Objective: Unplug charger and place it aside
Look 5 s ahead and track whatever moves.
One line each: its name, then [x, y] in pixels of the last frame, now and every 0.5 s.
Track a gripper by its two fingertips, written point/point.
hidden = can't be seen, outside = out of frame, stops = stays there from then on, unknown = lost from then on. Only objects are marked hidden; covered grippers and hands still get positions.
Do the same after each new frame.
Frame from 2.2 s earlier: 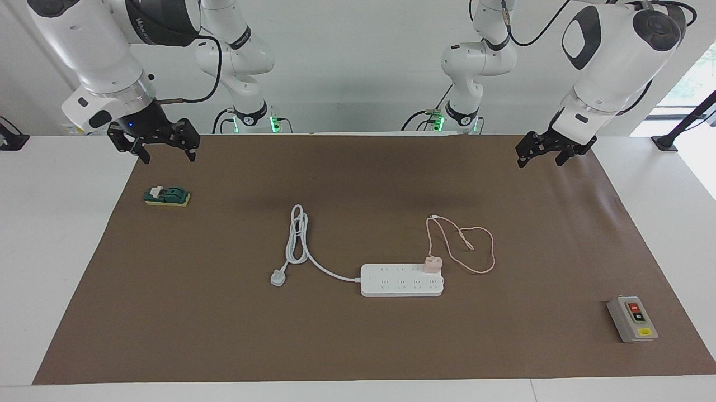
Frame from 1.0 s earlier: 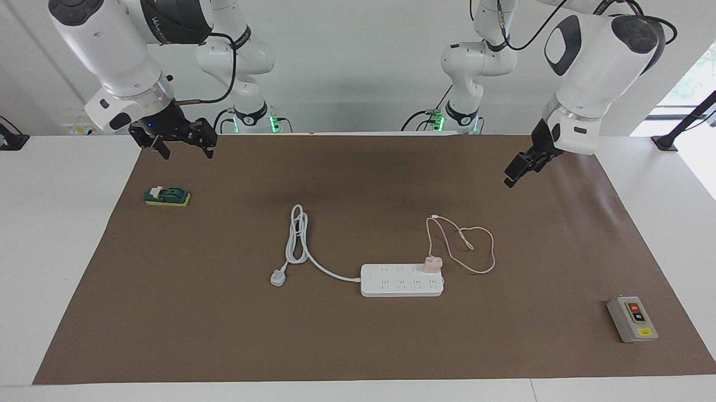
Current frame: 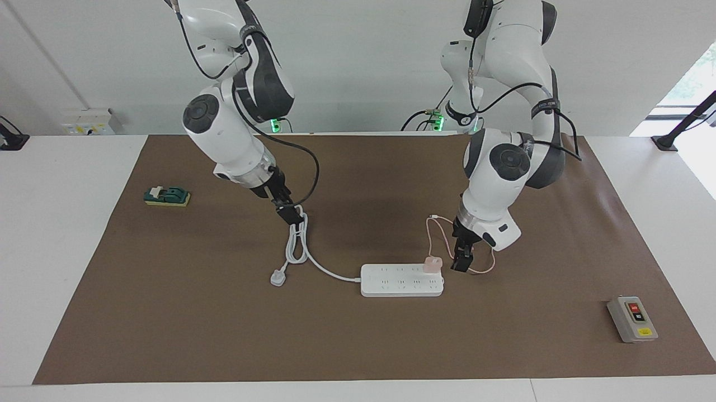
robot's left gripper: [457, 266]/[457, 237] [443, 280]/[441, 250] [436, 281]/[435, 251] [434, 277]/[434, 257] [434, 272]/[434, 263] [434, 272]/[434, 263] [434, 273]/[434, 263] [434, 273]/[434, 263] [434, 273]/[434, 263] [434, 273]/[434, 263] [438, 268]/[438, 257]
robot's right gripper: [287, 195]/[298, 220] [327, 215]/[331, 242] [344, 236]/[347, 264] [353, 250]/[355, 279] [358, 246]/[367, 271] [366, 251]/[372, 279] [369, 261]/[374, 289] stops

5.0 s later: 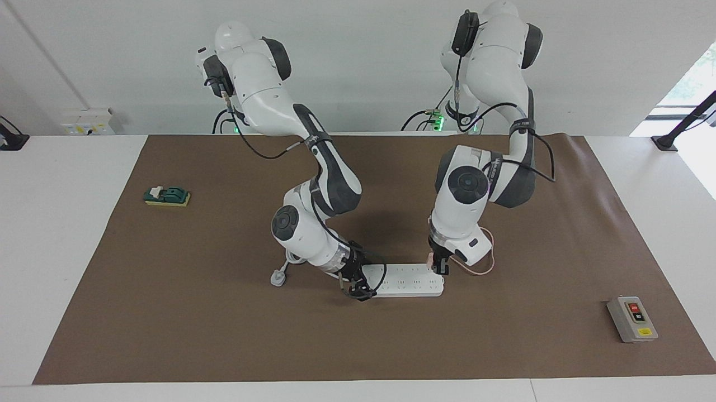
pink charger with cable: [435, 260] [445, 247] [451, 239] [468, 217] [490, 189] [495, 189] [500, 192] stops
robot's left gripper: [437, 268]/[437, 258] [447, 256]/[447, 245] [446, 245]/[452, 236] [461, 224]/[470, 219] [482, 187]/[492, 186] [492, 193]/[503, 193] [521, 186]/[550, 188] [550, 164]/[581, 162] [571, 122]/[603, 114] [545, 135]/[580, 131] [545, 136]/[580, 132]
robot's right gripper: [369, 267]/[373, 294] [369, 267]/[373, 294] [367, 265]/[372, 295] [326, 248]/[333, 278] [263, 201]/[285, 223] [207, 173]/[243, 180] [174, 162]/[214, 161] [166, 156]/[206, 155] [155, 151]/[194, 150] [147, 153]/[186, 153] [146, 151]/[186, 151]

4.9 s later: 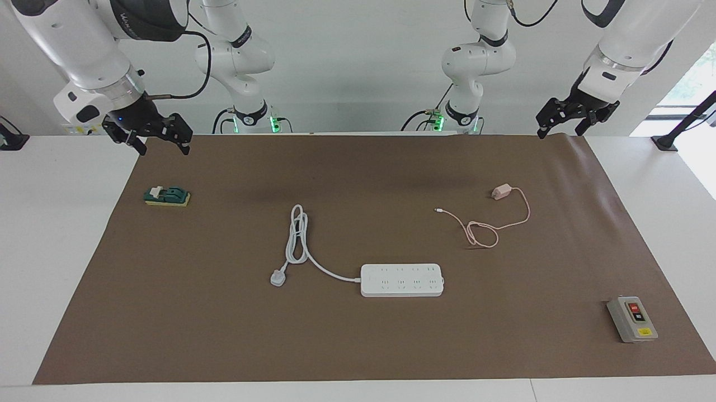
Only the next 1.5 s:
robot's left gripper: [543, 135]/[578, 132] [546, 135]/[581, 131] [520, 139]/[556, 139] [521, 141]/[558, 141]

